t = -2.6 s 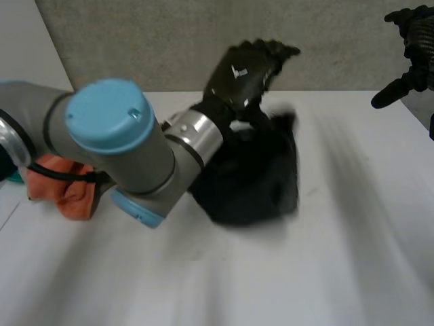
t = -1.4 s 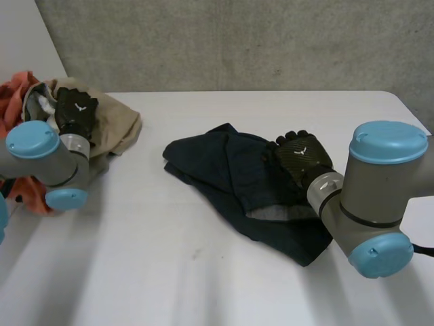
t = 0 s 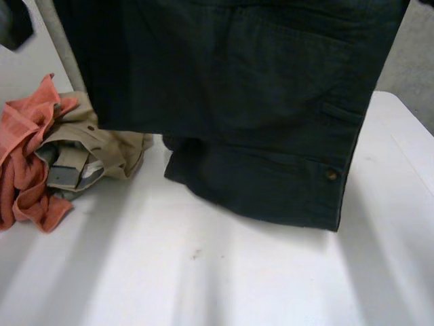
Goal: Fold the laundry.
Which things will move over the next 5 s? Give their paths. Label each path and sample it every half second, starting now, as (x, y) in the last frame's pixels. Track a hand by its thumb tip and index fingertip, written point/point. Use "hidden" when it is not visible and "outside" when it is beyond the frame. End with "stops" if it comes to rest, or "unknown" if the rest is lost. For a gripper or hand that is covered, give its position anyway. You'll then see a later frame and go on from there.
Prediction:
dark navy shorts: (234, 95) (220, 142) (218, 176) (218, 176) (220, 166) (234, 135) (247, 139) (242, 65) (236, 162) (238, 161) (240, 157)
left robot hand: outside (176, 39)/(176, 14) (160, 92)/(167, 62) (153, 161)/(165, 130) (155, 192)/(166, 166) (139, 128)/(147, 104) (154, 118)/(161, 95) (148, 64)/(155, 41) (166, 197)/(178, 170) (165, 221)/(177, 195) (174, 191)/(186, 168)
right robot hand: outside (371, 55)/(370, 24) (339, 136)/(327, 91) (317, 188)/(296, 149) (297, 197)/(280, 167) (341, 133)/(324, 104) (347, 115)/(334, 95) (354, 65)/(346, 39) (320, 194)/(308, 165) (323, 192)/(311, 163) (323, 191)/(311, 162)

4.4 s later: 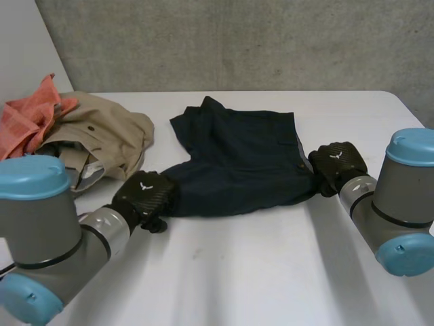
dark navy shorts: (237, 162) (240, 158) (241, 170) (237, 196) (248, 80) (244, 139) (245, 174) (249, 191) (254, 209) stops
left robot hand: (163, 228)/(175, 200) (172, 197)/(184, 173) (174, 204)/(187, 181) (154, 219)/(166, 196) (151, 40)/(158, 23) (162, 163)/(173, 140) (173, 204)/(190, 173) (185, 190)/(206, 151) (197, 177)/(223, 129) (220, 163)/(235, 134) (229, 157)/(239, 133)
right robot hand: (323, 192)/(311, 163) (323, 191)/(311, 162) (331, 197)/(317, 167) (361, 190)/(341, 164) (368, 36)/(360, 22) (335, 155)/(323, 130) (326, 213)/(311, 183) (334, 230)/(315, 200) (342, 247)/(319, 216) (340, 250)/(316, 218) (337, 250)/(312, 217)

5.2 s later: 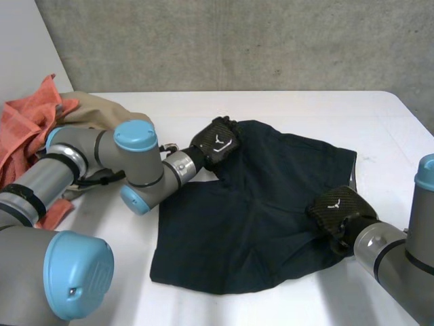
dark navy shorts: (254, 209) (256, 209) (256, 209) (254, 208) (253, 206) (252, 206) (248, 222) (249, 214) (256, 184) (257, 187) (259, 192)
left robot hand: (229, 156)/(239, 131) (234, 173)/(253, 144) (241, 174)/(255, 151) (211, 220)/(227, 184) (182, 266)/(200, 218) (169, 292)/(187, 250) (159, 295)/(175, 264) (166, 233)/(178, 208) (191, 131)/(200, 104) (199, 131)/(212, 87) (214, 137)/(231, 84)
right robot hand: (335, 249)/(309, 215) (334, 262)/(300, 221) (341, 253)/(310, 207) (338, 240)/(314, 201) (335, 227)/(318, 194) (333, 217)/(318, 192) (351, 250)/(327, 224) (350, 226)/(326, 201) (331, 165)/(317, 142) (335, 181)/(321, 148) (327, 175)/(315, 128)

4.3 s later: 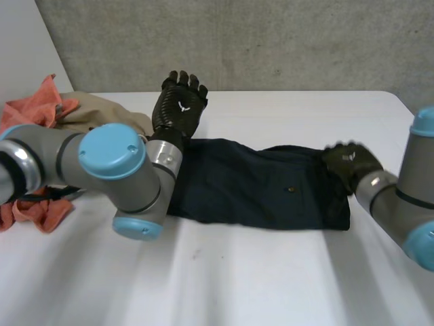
dark navy shorts: (256, 185) (258, 190) (260, 195) (261, 199) (259, 200) (269, 193) (297, 175) (364, 149) (403, 140) (405, 146) (406, 151)
left robot hand: (193, 129)/(204, 88) (208, 135)/(223, 85) (222, 140)/(243, 82) (234, 145)/(258, 81) (234, 148)/(255, 91) (242, 157)/(270, 101) (263, 176)/(313, 112) (274, 176)/(333, 102) (234, 154)/(284, 78) (165, 126)/(199, 54) (96, 98)/(113, 29)
right robot hand: (338, 183)/(323, 156) (330, 177)/(317, 136) (323, 171)/(311, 116) (316, 171)/(305, 106) (310, 196)/(297, 136) (318, 198)/(304, 150) (347, 167)/(333, 139) outside outside outside (349, 179)/(309, 130)

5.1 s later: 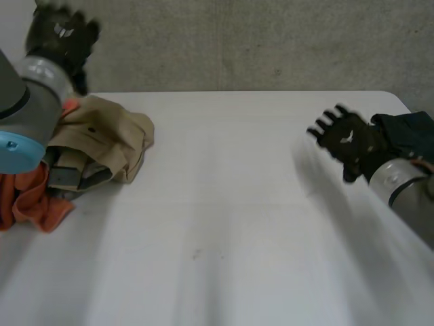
khaki shorts: (95, 141) (133, 100) (170, 59) (200, 84) (228, 126) (256, 168) (262, 174) (263, 171) (264, 168) (264, 167) (265, 160)
orange towel: (31, 156) (53, 189) (76, 222) (70, 188) (57, 137) (45, 86) (41, 88) (40, 104) (38, 119) stops
left robot hand: (83, 92)/(96, 24) (114, 61)/(125, 15) (146, 30)/(154, 5) outside outside outside outside outside (187, 163)/(203, 137) (188, 156)/(202, 128) (200, 154)/(216, 117)
right robot hand: (349, 179)/(309, 130) (355, 183)/(320, 131) (362, 188)/(331, 132) (354, 194)/(323, 139) (342, 201)/(309, 146) (330, 207)/(296, 154) (327, 209)/(298, 162) (327, 211)/(305, 169) (326, 212)/(311, 177) (320, 209)/(307, 177) (311, 178)/(298, 148)

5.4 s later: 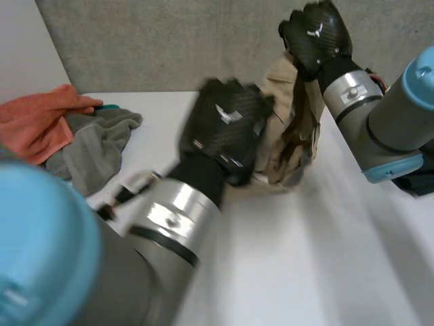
khaki shorts: (268, 136) (281, 198) (288, 209) (290, 211) (294, 192) (302, 130) (258, 110) (239, 152) (249, 186) (250, 192) (250, 192)
left robot hand: (247, 178)/(271, 109) (320, 250)/(359, 160) (216, 215)/(246, 164) (180, 205)/(203, 174) (174, 223)/(204, 181) (155, 116)/(174, 83) outside (174, 84)/(182, 22) (171, 124)/(182, 68) (171, 264)/(196, 212) (175, 259)/(195, 217)
right robot hand: (300, 69)/(283, 37) (353, 132)/(335, 75) (346, 245)/(315, 180) (335, 297)/(306, 248) (335, 228)/(311, 182) (376, 95)/(362, 63) outside (323, 107)/(323, 52) (337, 154)/(319, 99) (352, 244)/(317, 199) (343, 236)/(319, 205)

